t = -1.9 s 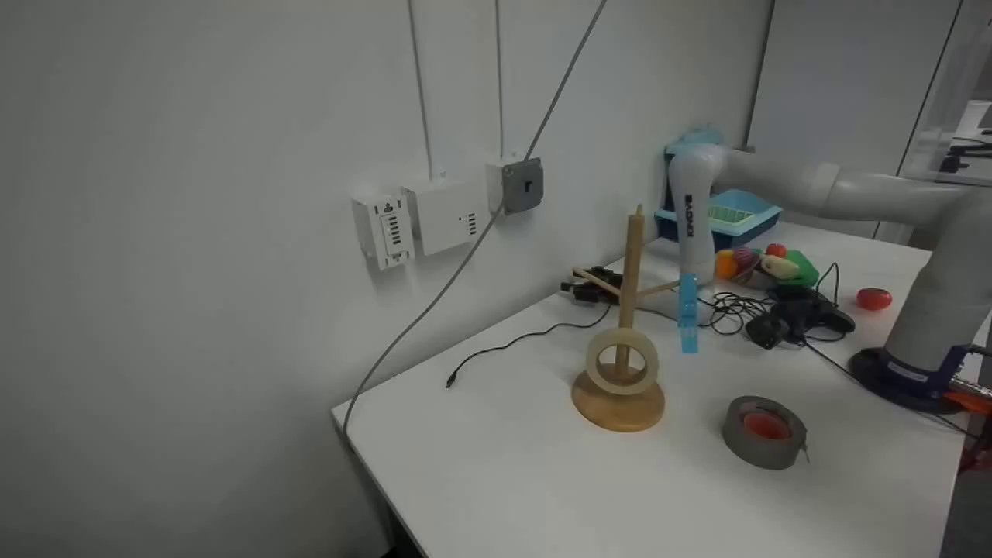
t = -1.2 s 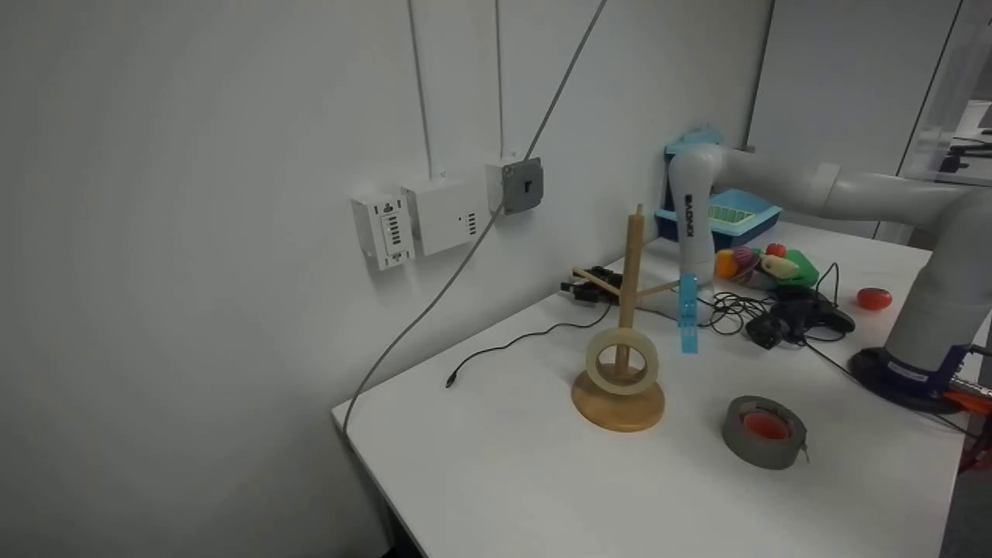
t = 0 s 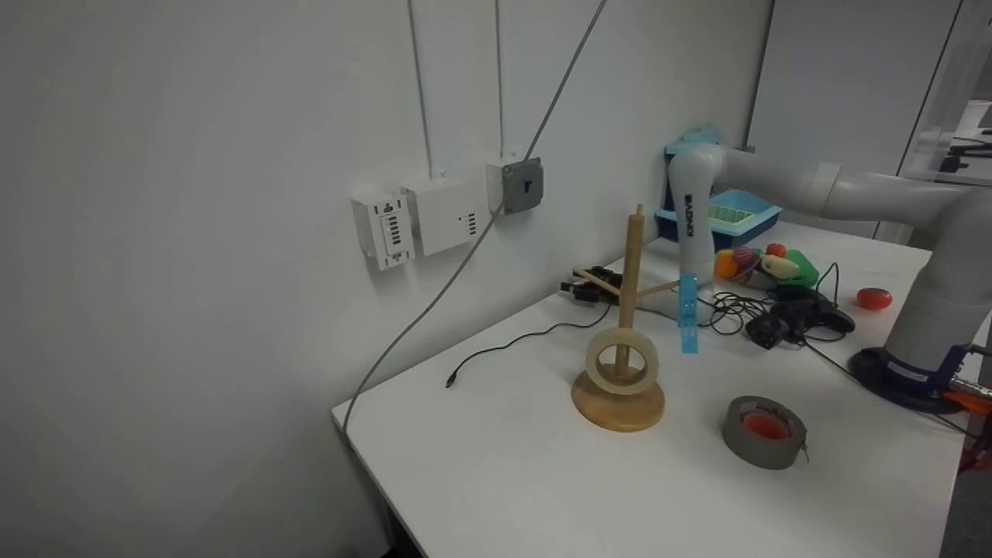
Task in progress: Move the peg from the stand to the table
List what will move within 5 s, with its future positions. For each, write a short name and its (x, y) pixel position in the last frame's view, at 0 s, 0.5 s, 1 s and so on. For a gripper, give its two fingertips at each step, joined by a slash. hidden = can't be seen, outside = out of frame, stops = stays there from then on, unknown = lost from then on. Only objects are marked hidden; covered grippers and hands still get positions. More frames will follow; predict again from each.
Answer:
gripper: outside outside outside (955, 277)/(918, 314) (952, 280)/(916, 317) (936, 307)/(900, 346) (868, 327)/(833, 364) (839, 316)/(802, 346) (803, 307)/(771, 335) (779, 300)/(750, 328) (782, 314)/(752, 343)

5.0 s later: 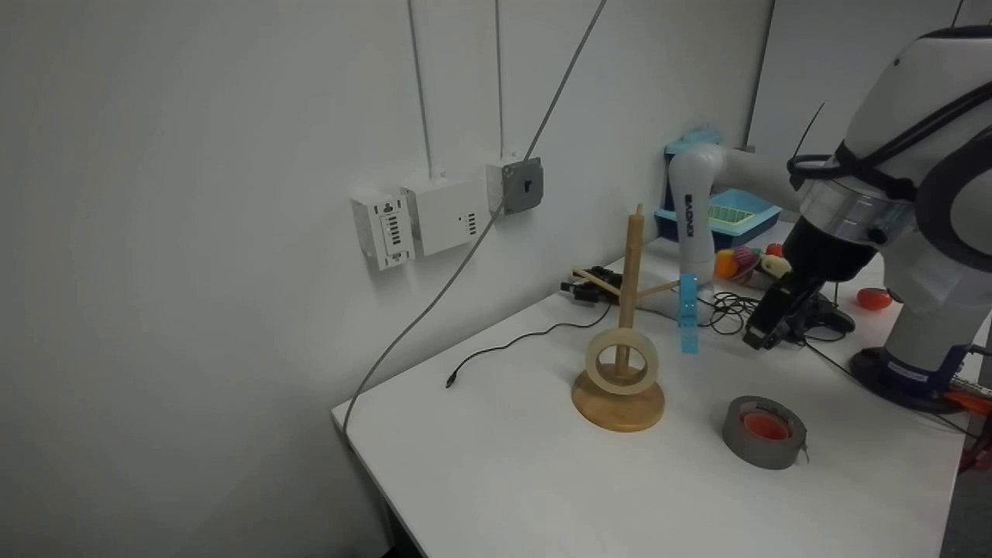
blue plastic peg: (688, 313) (688, 313) (688, 313) (688, 313) (688, 313) (691, 310) (696, 301) (695, 291) (705, 286) (725, 293) (747, 303)
gripper: (782, 314)/(752, 343) (753, 317)/(723, 344) (725, 306)/(696, 328) (711, 299)/(683, 318) (696, 301)/(670, 320) (684, 306)/(671, 314) (685, 301)/(677, 306) (681, 287)/(673, 293) (690, 282)/(682, 288) (706, 280)/(697, 285) (724, 276)/(716, 282)

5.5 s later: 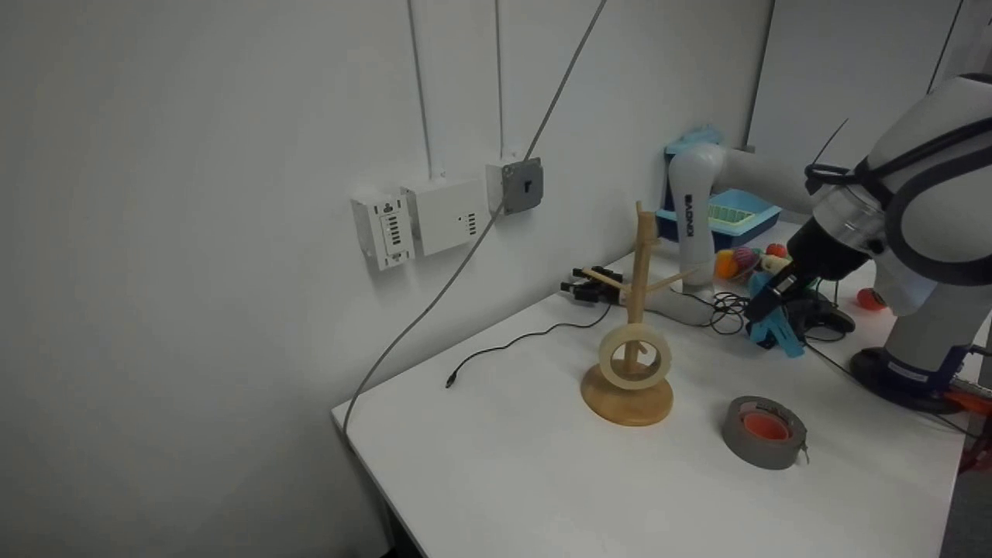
blue plastic peg: (770, 315) (783, 346) (793, 376) (785, 391) (769, 394) (740, 395) (710, 396) (687, 397) stops
gripper: (753, 313)/(746, 320) (769, 349)/(762, 357) (779, 376)/(771, 384) (767, 389)/(759, 397) (758, 391)/(751, 399) (768, 389)/(759, 399) (781, 376)/(758, 402) (782, 372)/(756, 401) (769, 340)/(743, 367) (761, 287)/(734, 312) (757, 250)/(728, 273)

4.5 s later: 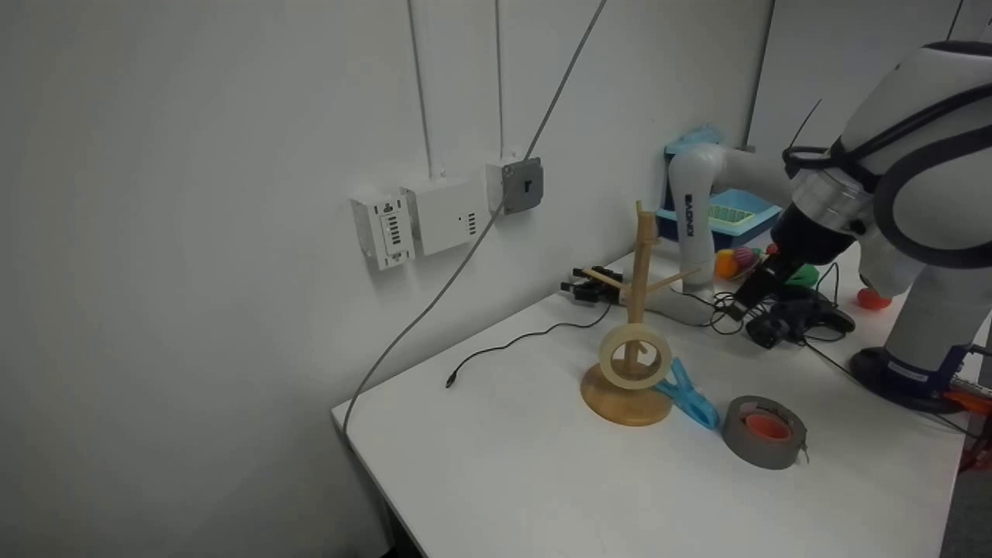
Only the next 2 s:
gripper: (761, 290)/(734, 315) (758, 252)/(729, 275) (748, 233)/(716, 253) (754, 219)/(721, 236) (756, 219)/(722, 236)

